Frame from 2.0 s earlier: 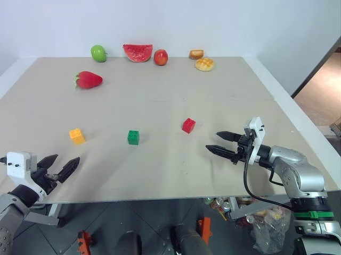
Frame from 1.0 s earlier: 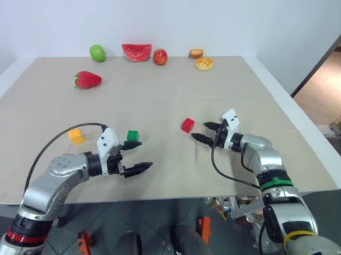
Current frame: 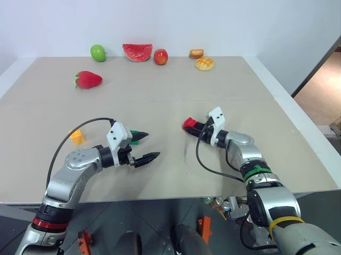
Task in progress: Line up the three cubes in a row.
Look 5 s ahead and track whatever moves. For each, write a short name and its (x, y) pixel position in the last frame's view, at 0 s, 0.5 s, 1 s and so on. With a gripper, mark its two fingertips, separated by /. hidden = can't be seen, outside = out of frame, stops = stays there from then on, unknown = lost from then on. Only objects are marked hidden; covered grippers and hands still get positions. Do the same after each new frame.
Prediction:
red cube: (189, 125) (190, 148) (189, 152) (190, 152) (184, 150) (184, 153) stops
green cube: (133, 138) (133, 138) (133, 138) (133, 138) (133, 138) (133, 138) (133, 138) (133, 138) (135, 137) (134, 135) (143, 141)
left gripper: (149, 134)/(160, 152) (140, 132)/(151, 149) (127, 141)/(136, 161) (127, 147)/(135, 168) (128, 145)/(138, 166) (126, 145)/(136, 164) (114, 148)/(129, 160) (124, 139)/(140, 148) (128, 137)/(148, 142) (128, 133)/(142, 136) (139, 138)/(151, 144)
right gripper: (192, 122)/(184, 129) (191, 145)/(186, 154) (190, 147)/(186, 158) (190, 146)/(187, 158) (184, 144)/(181, 156) (184, 146)/(182, 162) (197, 124)/(196, 143) (190, 125)/(188, 146) (191, 123)/(187, 143) (192, 123)/(188, 143) (202, 126)/(197, 146)

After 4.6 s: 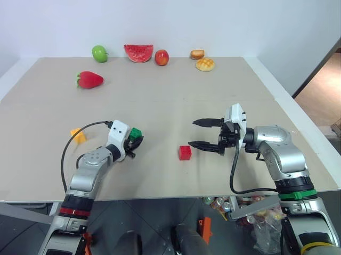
green cube: (135, 135) (145, 142) (155, 150) (157, 153) stops
yellow cube: (77, 137) (77, 137) (77, 137) (77, 137) (77, 137) (77, 137) (77, 137) (78, 135) (80, 133) (80, 133) (116, 144)
left gripper: (129, 133)/(143, 136) (142, 139)/(153, 146) (154, 146)/(162, 155) (149, 148)/(156, 160) (127, 148)/(137, 163) (103, 150)/(117, 163) (77, 155)/(101, 155) (73, 146)/(98, 145) (72, 140)/(95, 138) (74, 135)/(87, 134) (112, 144)/(120, 149)
right gripper: (192, 123)/(188, 143) (204, 127)/(199, 147) (216, 132)/(210, 152) (216, 131)/(210, 151) (206, 125)/(201, 146) (195, 121)/(191, 143) (182, 121)/(179, 142) (176, 116)/(171, 137) (178, 116)/(172, 136) (179, 116)/(173, 136) (189, 118)/(182, 137)

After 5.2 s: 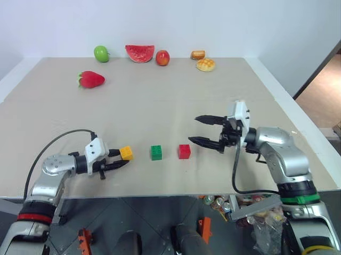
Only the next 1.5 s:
yellow cube: (126, 154) (131, 152) (132, 153) (133, 154)
left gripper: (125, 152)/(129, 160) (129, 150)/(133, 159) (131, 150)/(134, 160) (132, 151)/(135, 161)
right gripper: (194, 118)/(188, 138) (210, 130)/(204, 150) stops

